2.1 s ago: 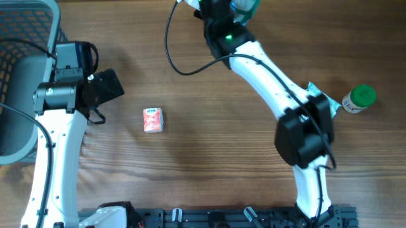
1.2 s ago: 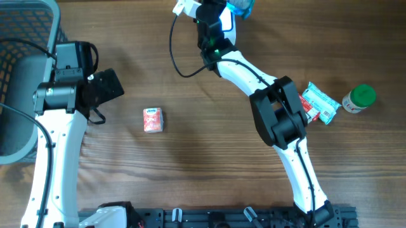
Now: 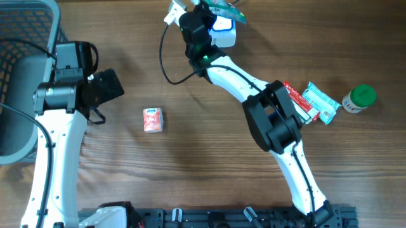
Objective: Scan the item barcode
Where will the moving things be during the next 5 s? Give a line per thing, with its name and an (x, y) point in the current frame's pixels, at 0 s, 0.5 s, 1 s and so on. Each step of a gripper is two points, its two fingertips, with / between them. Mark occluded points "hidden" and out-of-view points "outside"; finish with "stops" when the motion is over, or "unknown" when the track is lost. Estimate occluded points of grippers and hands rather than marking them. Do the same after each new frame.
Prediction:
green 3M gloves pouch: (223, 9) (261, 8) (262, 60) (262, 103) (262, 96) (269, 95) (295, 116) (295, 120) stops
right gripper: (202, 3)/(207, 4) (244, 3)/(249, 4) (254, 43)/(258, 46) (262, 77)/(265, 81) (262, 75)/(264, 80) (268, 75)/(269, 80) (280, 82)/(281, 92) (236, 79)/(238, 95) (165, 104)/(170, 120) (155, 112)/(159, 129) (155, 112)/(158, 128)

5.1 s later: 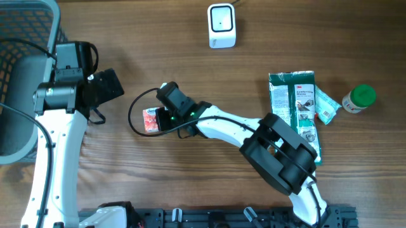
small red tissue pack: (152, 120) (184, 105) (219, 95) (235, 97) (236, 100) (233, 98) (256, 79) (261, 32) (241, 13) hidden hidden
right gripper: (155, 112)/(158, 128) (189, 99)/(191, 106) (224, 92)/(225, 95) (240, 94)/(241, 97) (242, 96)/(242, 99) (240, 93)/(241, 96) (261, 75)/(262, 80) (268, 30)/(269, 35) (242, 13)/(246, 16) (229, 7)/(237, 7) (234, 14)/(242, 16)

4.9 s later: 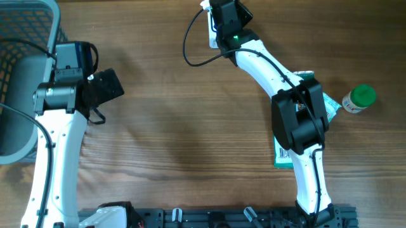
right gripper: (232, 8)/(240, 8) (240, 39)/(249, 48) (256, 94)/(268, 92) (239, 58)/(244, 80) (237, 50)/(242, 73) (237, 50)/(242, 73) (238, 49)/(242, 73) (256, 46)/(273, 60) (316, 92)/(375, 77) (330, 142)/(388, 129) (309, 119)/(360, 112)

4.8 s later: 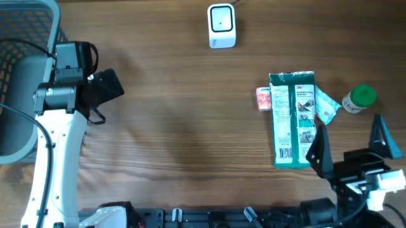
left gripper: (113, 70)/(123, 93) (113, 70)/(123, 93) (113, 70)/(123, 93) (113, 70)/(123, 93) (113, 70)/(123, 93) (19, 122)/(76, 111) (40, 191)/(85, 177) (66, 159)/(105, 148) (92, 127)/(125, 119) (98, 122)/(132, 115) (98, 123)/(133, 115)
right gripper: (321, 122)/(378, 115) (291, 116)/(334, 108) (284, 116)/(321, 111) stops

